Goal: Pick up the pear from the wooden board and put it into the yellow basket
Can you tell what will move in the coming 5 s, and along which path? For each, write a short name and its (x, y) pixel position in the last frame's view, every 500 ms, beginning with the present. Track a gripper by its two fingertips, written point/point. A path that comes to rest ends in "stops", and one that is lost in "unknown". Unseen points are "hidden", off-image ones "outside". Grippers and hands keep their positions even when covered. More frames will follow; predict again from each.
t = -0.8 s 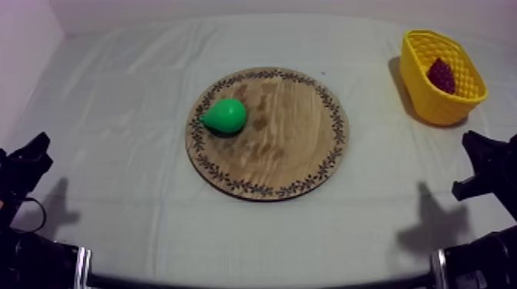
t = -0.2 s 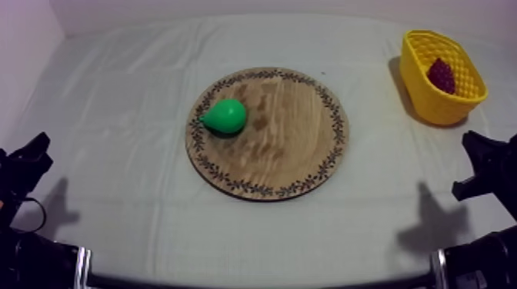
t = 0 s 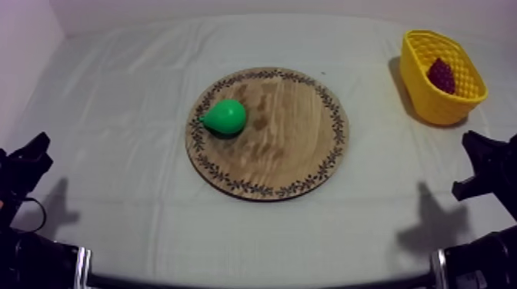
robot's right gripper: (469, 139)/(470, 139) (469, 139)/(470, 139) (469, 139)/(470, 139) (478, 103)/(479, 103) (441, 4)/(442, 3) outside (251, 39)/(251, 38) (243, 75)/(244, 72) (230, 106)/(240, 58) (224, 122)/(237, 77) (229, 129)/(240, 88)

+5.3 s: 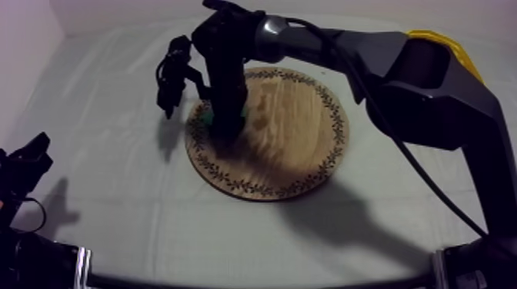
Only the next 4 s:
green pear: (225, 117) (233, 65) (273, 2) hidden (460, 41) (446, 69) (437, 87) stops
robot's right gripper: (231, 128)/(239, 97) (242, 80)/(254, 50) outside outside (448, 60)/(476, 56) (433, 71)/(466, 67) (449, 50)/(478, 46) (456, 65)/(485, 53) (464, 133)/(480, 124)

